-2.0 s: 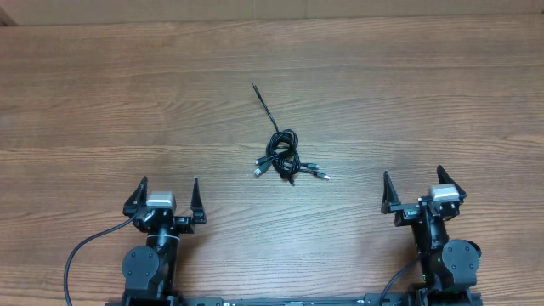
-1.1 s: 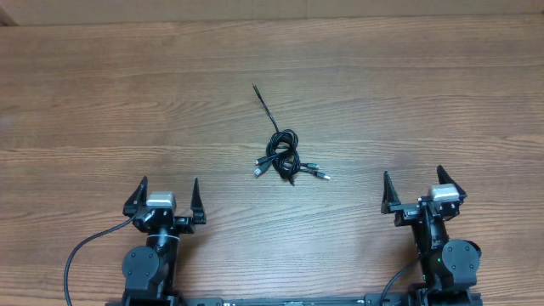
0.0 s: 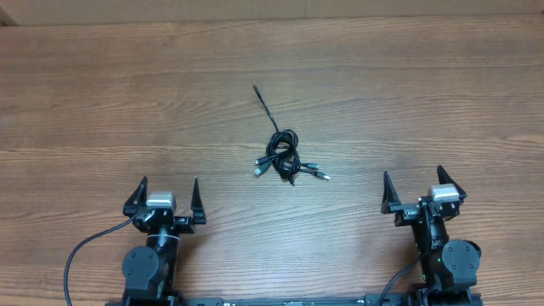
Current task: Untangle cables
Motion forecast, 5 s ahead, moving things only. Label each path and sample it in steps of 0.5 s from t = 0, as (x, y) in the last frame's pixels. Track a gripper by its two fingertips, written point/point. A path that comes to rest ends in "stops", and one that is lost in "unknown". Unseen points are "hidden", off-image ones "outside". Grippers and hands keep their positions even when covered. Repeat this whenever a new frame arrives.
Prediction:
robot's left gripper: (149, 178)/(195, 179) (149, 178)/(195, 179) (149, 178)/(195, 179) (151, 182)/(197, 183) (150, 169)/(197, 172) (167, 166)/(211, 171) (197, 171)/(235, 172) (230, 171)/(268, 174) (249, 166)/(291, 166) (266, 158)/(308, 156) (274, 165)/(314, 162)

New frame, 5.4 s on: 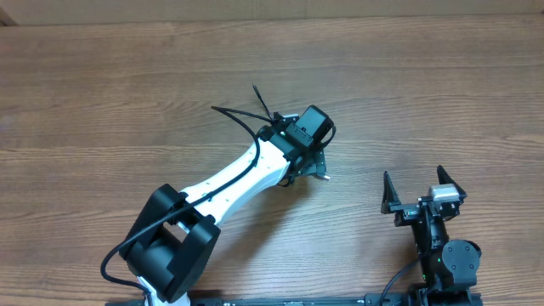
black cable bundle: (285, 156) (285, 156) (285, 156) (300, 157) (315, 159) (307, 166) (296, 158) (305, 148) (322, 153) (331, 164) (331, 170)
robot's left gripper: (272, 167)/(312, 161) (269, 170)/(307, 166) (282, 165)/(297, 163) (286, 162)/(287, 162) (300, 168)/(301, 168) (284, 176)/(284, 176) (281, 171)/(281, 171) (288, 160)/(288, 160) (303, 165)/(304, 165) (322, 185)/(322, 185) (317, 186)/(317, 186)
robot's right gripper: (388, 173)/(436, 167) (388, 173)/(436, 167) (388, 173)/(436, 167) (388, 173)/(436, 167) (388, 173)/(436, 167) (386, 173)/(433, 167) (370, 187)/(401, 178) (353, 164)/(383, 159) (337, 172)/(349, 161) (340, 170)/(345, 165) (343, 168)/(343, 168)

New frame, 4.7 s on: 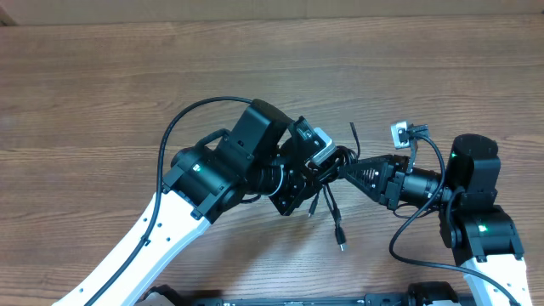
black cable bundle: (334, 169) (329, 171) (324, 173) (320, 175) (325, 173) (330, 170) (332, 169) (328, 168) (321, 165) (325, 177) (326, 177)
robot's left gripper: (318, 187)/(318, 187) (311, 184)/(311, 184) (285, 171)/(285, 171) (293, 179)/(293, 179) (285, 169)/(286, 169) (307, 175)/(307, 175) (311, 179)/(311, 180) (286, 177)/(286, 177) (301, 176)/(301, 176) (308, 190)/(308, 190) (306, 188)/(306, 188)
robot's right gripper: (341, 169)/(344, 166) (343, 169)/(343, 169) (346, 169)/(346, 169) (362, 168)/(374, 169) (340, 168)/(357, 162) (340, 171)/(349, 164) (344, 168)/(344, 168) (348, 167)/(348, 167) (344, 168)/(354, 165) (344, 168)/(349, 166) (345, 168)/(345, 168)

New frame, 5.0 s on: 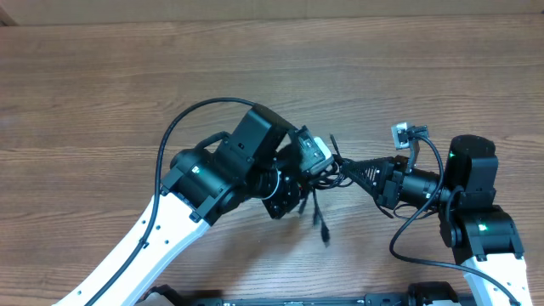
black cable bundle: (326, 177) (301, 155) (336, 178) (351, 146) (347, 154) (335, 177) (325, 198) (324, 191) (308, 172) (311, 167) (339, 183)
robot's left gripper: (306, 188)/(306, 188) (280, 164)/(280, 164) (302, 178)/(302, 179) (321, 148)/(321, 148) (312, 126)/(328, 177) (273, 154)/(302, 206) (268, 164)/(303, 209) (308, 194)/(312, 202) (286, 168)/(287, 168) (287, 174)/(288, 174) (329, 183)/(329, 184)
robot's right gripper: (345, 168)/(345, 168) (339, 177)/(348, 170) (341, 162)/(360, 163) (345, 164)/(348, 164) (347, 169)/(347, 169) (337, 202)/(337, 202) (339, 204)/(339, 203) (340, 200)/(340, 199) (335, 190)/(347, 151) (352, 169)/(383, 161) (378, 180)/(420, 175)

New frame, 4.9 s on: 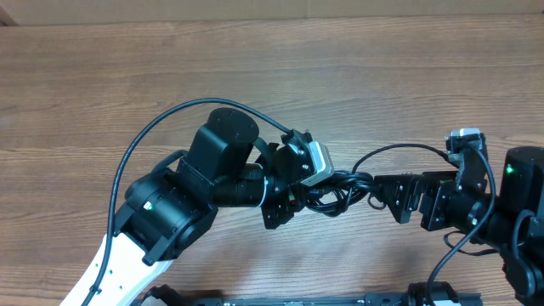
black cable bundle: (339, 189) (338, 162) (341, 142) (357, 149) (369, 163) (348, 166) (342, 181) (342, 199) (346, 201) (345, 191) (343, 169)
robot's left gripper: (328, 186)/(328, 187) (327, 165)/(327, 166) (330, 154)/(331, 154) (350, 164)/(351, 164) (360, 178)/(360, 178) (336, 180)/(336, 180) (320, 189)/(320, 190) (329, 203)/(329, 203) (318, 164)/(329, 221) (268, 141)/(309, 170) (266, 145)/(307, 164)
robot's right gripper: (377, 181)/(418, 176) (378, 186)/(420, 178) (381, 161)/(423, 156) (387, 138)/(429, 141) (401, 135)/(448, 147) (405, 157)/(456, 166) (371, 197)/(406, 171) (366, 208)/(373, 193) (372, 199)/(373, 199) (377, 192)/(377, 192) (376, 156)/(376, 156)

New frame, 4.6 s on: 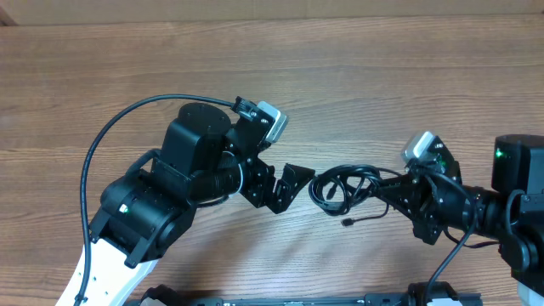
black cable bundle: (345, 189) (342, 165) (338, 147) (332, 155) (324, 150) (322, 135) (345, 132) (368, 128) (379, 127) (379, 124) (382, 124)
robot's left gripper: (272, 144)/(312, 173) (261, 144)/(303, 158) (272, 146)/(310, 148) (293, 154)/(302, 154) (304, 158)/(305, 158) (295, 129)/(296, 129) (336, 129)/(336, 129) (348, 130)/(348, 130) (352, 135)/(353, 135) stops
robot's right gripper: (377, 187)/(377, 187) (375, 149)/(375, 149) (367, 151)/(367, 151) (361, 157)/(361, 157) (354, 172)/(371, 148) (355, 158)/(375, 153) (356, 161)/(368, 156) (363, 151)/(380, 149) (363, 154)/(374, 151) (361, 154)/(369, 149) (363, 146)/(364, 145)

